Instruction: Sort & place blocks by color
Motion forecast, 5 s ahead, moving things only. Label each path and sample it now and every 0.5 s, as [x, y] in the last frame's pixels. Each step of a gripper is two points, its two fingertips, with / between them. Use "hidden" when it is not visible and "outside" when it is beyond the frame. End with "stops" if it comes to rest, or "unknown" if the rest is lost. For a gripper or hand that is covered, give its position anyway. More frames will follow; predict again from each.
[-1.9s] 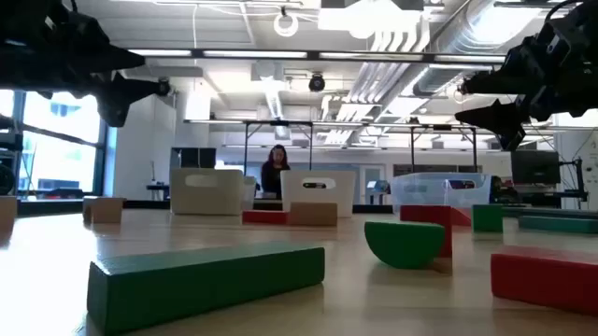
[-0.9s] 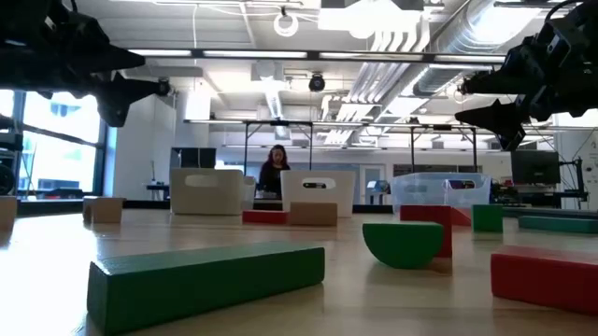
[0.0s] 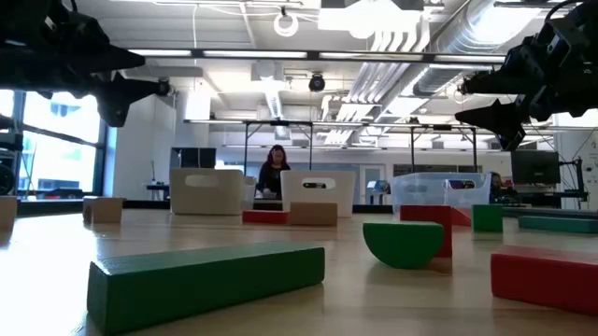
robot's right gripper: [465, 92]/[456, 117] [465, 92]/[456, 117] [465, 92]/[456, 117] [465, 92]/[456, 117] [465, 92]/[456, 117] [461, 94]/[455, 119] [460, 46]/[452, 76] [485, 81]/[495, 102] [495, 118]/[512, 131] [517, 159]/[538, 163] [533, 190]/[554, 186]

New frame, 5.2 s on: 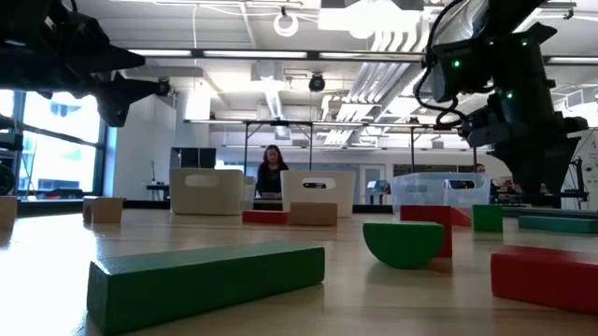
teal rectangular block: [559, 224] [559, 224] [559, 224] [559, 224] [560, 224] [562, 200] [515, 155] [439, 121] [412, 108] [420, 111] [425, 156]
robot's right gripper: [535, 201]/[556, 195] [538, 224]/[555, 215] [539, 233]/[554, 225] [534, 231]/[546, 228] [542, 228]/[547, 226] [543, 199]/[551, 200] [486, 148]/[495, 152] [419, 109]/[425, 115] [407, 96]/[412, 100] [414, 111]/[419, 113] [420, 164]/[426, 166]

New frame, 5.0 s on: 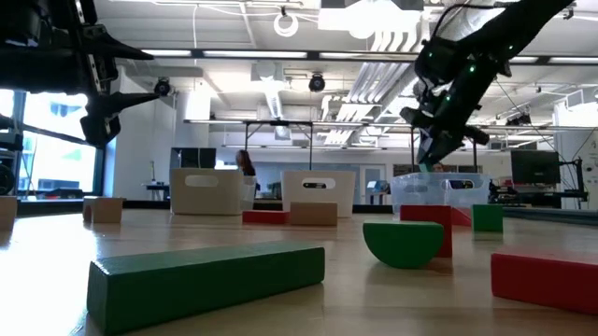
teal rectangular block: [425, 156] [431, 177] hidden hidden hidden hidden hidden hidden hidden hidden hidden
robot's left gripper: [161, 95]/[156, 62] [162, 83]/[157, 49] [161, 64]/[156, 31] [159, 67]/[157, 36] [173, 69]/[166, 47] [158, 106]/[160, 91] [120, 144]/[114, 134] [131, 150]/[104, 147] [128, 173]/[96, 172] [124, 190]/[92, 192] [128, 204]/[96, 207]
robot's right gripper: [420, 164]/[426, 166] [425, 182]/[431, 184] [421, 182]/[433, 185] [415, 169]/[428, 175] [413, 139]/[425, 146] [414, 132]/[425, 139] stops

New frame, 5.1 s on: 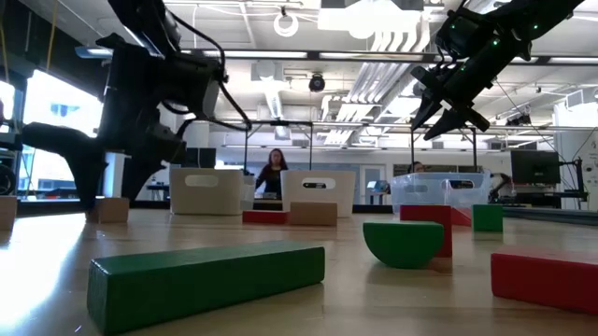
natural wood arch block: [107, 210] [141, 180] [175, 151] [209, 121] [212, 135] [214, 148] [216, 159] hidden hidden hidden hidden
robot's left gripper: [126, 208]/[94, 211] [106, 217]/[92, 218] [143, 190]/[135, 191] [211, 133]/[213, 133] [218, 130]/[222, 131] [212, 163]/[218, 163] [214, 168]/[222, 168] [213, 169]/[226, 167] [217, 138]/[229, 132] [211, 107]/[223, 93] [220, 98]/[231, 80]
robot's right gripper: [412, 131]/[423, 139] [412, 131]/[423, 139] [406, 118]/[416, 128] [401, 92]/[408, 105] [414, 78]/[421, 96] [431, 72]/[441, 93] [477, 111]/[496, 125] [481, 124]/[500, 136] [478, 148]/[495, 160] [480, 152]/[478, 158] [490, 182]/[483, 183]

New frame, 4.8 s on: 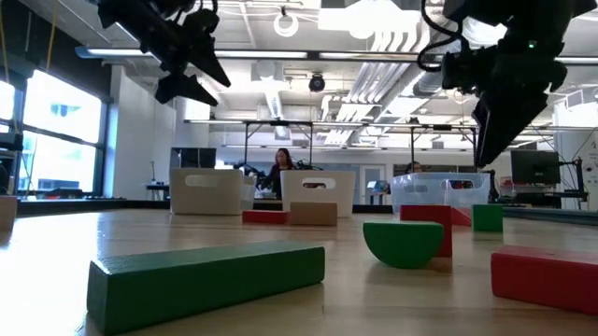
green cube: [487, 218] [486, 216] [478, 218] [476, 218] [479, 217] [491, 217] [502, 217] stops
robot's right gripper: [485, 166]/[480, 168] [486, 212]/[479, 207] [488, 231]/[484, 225] [489, 229]/[483, 221] [489, 206]/[475, 199] [478, 205]/[460, 199] [477, 214]/[463, 208] [483, 194]/[481, 192] [487, 200]/[497, 196] [498, 212]/[509, 208] [507, 229]/[514, 227]

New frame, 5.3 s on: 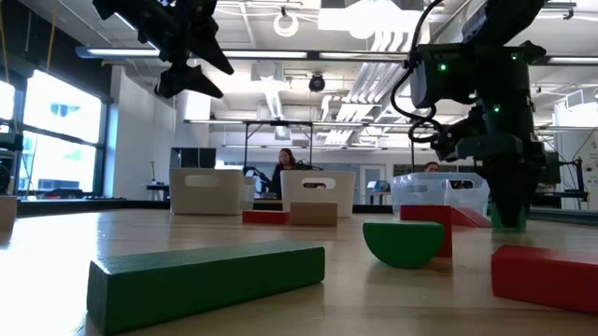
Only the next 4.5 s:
green cube: [508, 217] [467, 163] [449, 146] [443, 154] [450, 177] hidden hidden hidden hidden hidden
robot's left gripper: [222, 94]/[232, 74] [216, 99]/[227, 81] [199, 105]/[208, 90] [162, 116]/[170, 102] [144, 116]/[148, 102] [118, 113]/[115, 95] [62, 103]/[45, 77] outside outside outside
robot's right gripper: [511, 225]/[516, 223] [461, 168]/[468, 170] [433, 142]/[441, 145] [434, 161]/[443, 162] [439, 193]/[448, 193] [430, 186]/[446, 187] [415, 158]/[432, 159] [398, 146]/[414, 149] stops

